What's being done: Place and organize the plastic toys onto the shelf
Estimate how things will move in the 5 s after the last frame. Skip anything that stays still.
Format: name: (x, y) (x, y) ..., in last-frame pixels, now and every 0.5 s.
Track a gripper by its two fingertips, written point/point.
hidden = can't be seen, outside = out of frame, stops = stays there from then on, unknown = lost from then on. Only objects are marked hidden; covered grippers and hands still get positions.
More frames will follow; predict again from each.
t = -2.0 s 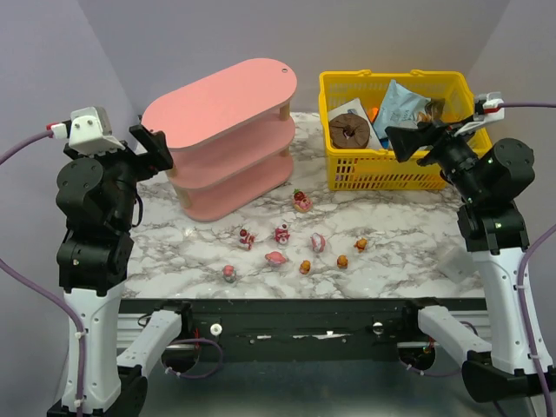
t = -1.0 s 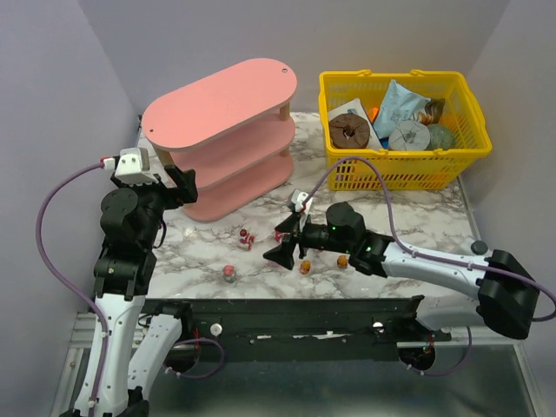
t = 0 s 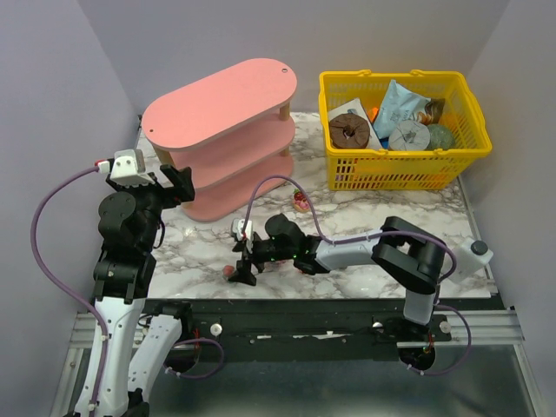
pink and teal figurine: (229, 274) (229, 274) (229, 272) (229, 260) (233, 227) (240, 202) hidden hidden hidden hidden hidden
robot's right gripper: (228, 280)/(232, 253) (226, 286)/(229, 261) (226, 282)/(228, 265) (225, 275)/(228, 262) (222, 236)/(230, 224) (253, 164)/(266, 157) (261, 108)/(277, 103) (262, 94)/(278, 90) (261, 92)/(277, 88) (257, 89)/(273, 85) (252, 94)/(277, 87)

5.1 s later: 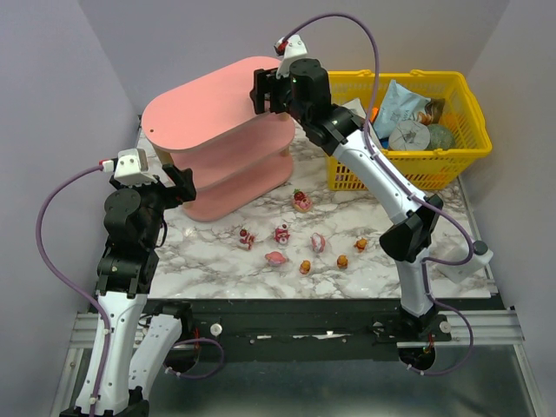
robot's left gripper: (156, 175)/(189, 168) (155, 175)/(188, 168) (155, 175)/(188, 168) (159, 177)/(191, 170) (163, 177)/(194, 171) (167, 179)/(198, 172) (166, 178)/(197, 172) (167, 179)/(198, 172) (167, 179)/(198, 172) (165, 179)/(196, 172) (159, 179)/(190, 171)
robot's right gripper: (251, 94)/(278, 87) (263, 100)/(294, 90) (286, 163)/(311, 149) (299, 223)/(322, 214) (275, 253)/(297, 244) (256, 254)/(284, 251) (263, 257)/(290, 257) (265, 256)/(284, 257) (266, 256)/(286, 254) (251, 221)/(271, 210) (238, 130)/(258, 116)

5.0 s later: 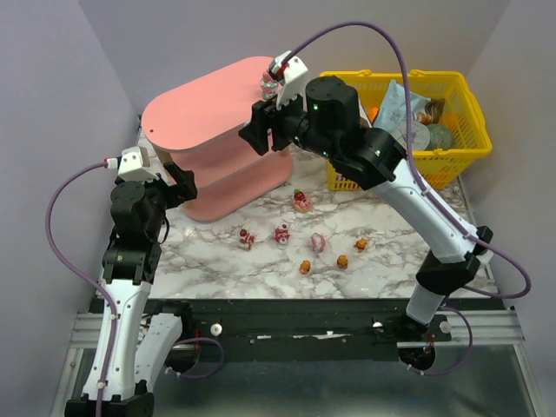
robot's right gripper: (239, 133)/(259, 119) (233, 135)/(250, 119) (227, 132)/(244, 117) (227, 125)/(245, 110) (223, 120)/(241, 106) (220, 116)/(238, 102) (216, 112)/(234, 98) (214, 110)/(233, 96) (213, 109)/(231, 95) (215, 111)/(234, 97) (219, 115)/(238, 101)

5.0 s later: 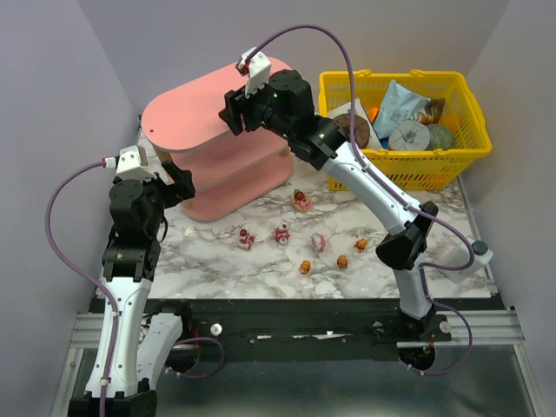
robot's left gripper: (157, 179)/(188, 171) (157, 179)/(188, 171) (157, 179)/(188, 171) (157, 179)/(188, 171) (157, 179)/(188, 171) (157, 179)/(188, 171) (157, 179)/(188, 171) (177, 176)/(206, 173) (250, 190)/(272, 201) (305, 219)/(324, 237) (311, 225)/(329, 242)
robot's right gripper: (219, 115)/(238, 101) (218, 110)/(237, 97) (217, 112)/(235, 99) (213, 111)/(233, 97) (210, 113)/(234, 96) (208, 115)/(234, 94) (211, 105)/(238, 82) (271, 130)/(302, 111) (318, 191)/(347, 187) (349, 187)/(379, 188) (355, 190)/(385, 192)

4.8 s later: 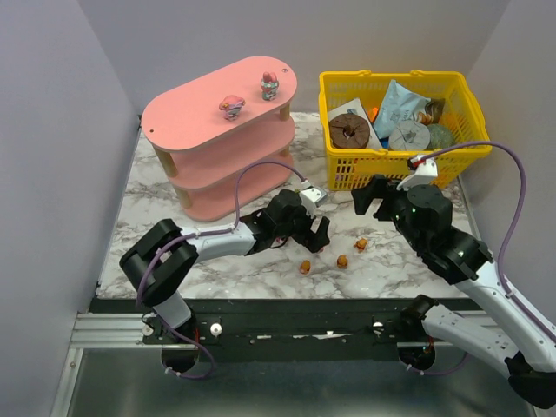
robot's left gripper: (311, 224)/(329, 241) (310, 229)/(328, 246) (314, 235)/(326, 245) (311, 221)/(324, 230) (289, 188)/(309, 192) (208, 160)/(229, 151) (169, 138)/(188, 125) (165, 133)/(182, 118) (165, 131)/(182, 116) stops

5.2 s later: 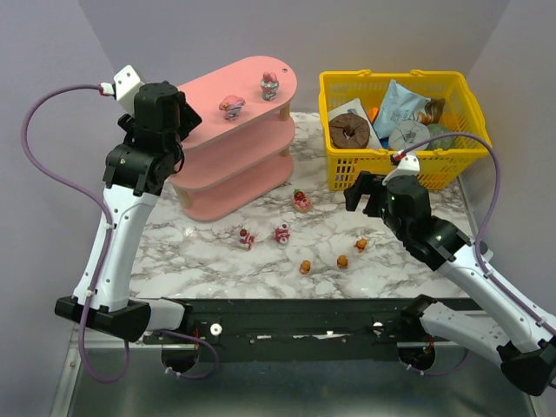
robot's left gripper: (160, 130)/(185, 110) (145, 130)/(180, 113) (179, 135)/(179, 135) (191, 134)/(191, 134) (190, 128)/(190, 128) (191, 126)/(191, 126) (192, 135)/(203, 133) (162, 175)/(197, 172) (152, 182)/(187, 175) stops
robot's right gripper: (347, 189)/(377, 193) (347, 190)/(377, 193) (346, 191)/(375, 193) (346, 190)/(375, 193) (346, 190)/(375, 193) (346, 190)/(375, 193) (332, 196)/(360, 194) (283, 233)/(305, 218) (274, 242)/(293, 231) (273, 233)/(282, 228) (274, 228)/(284, 223)

